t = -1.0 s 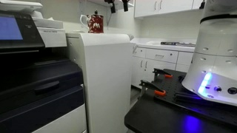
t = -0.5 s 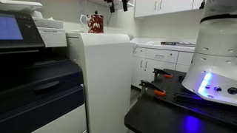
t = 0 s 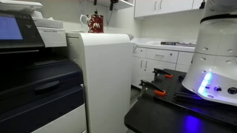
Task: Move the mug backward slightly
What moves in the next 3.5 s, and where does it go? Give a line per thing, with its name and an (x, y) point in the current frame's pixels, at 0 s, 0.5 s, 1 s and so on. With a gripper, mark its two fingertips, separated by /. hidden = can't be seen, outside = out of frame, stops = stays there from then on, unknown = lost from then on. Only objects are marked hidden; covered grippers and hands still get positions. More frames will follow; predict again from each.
red patterned mug: (94, 24) (94, 24) (93, 23) (87, 21) (80, 11) (76, 15) (74, 23) (74, 24)
gripper: (110, 10)/(95, 5) (106, 21)/(92, 17) (101, 24)/(94, 23) (97, 23)/(95, 23) (89, 11)/(87, 11) (85, 16)/(83, 16) (83, 24)/(82, 24) (88, 17)/(79, 15)

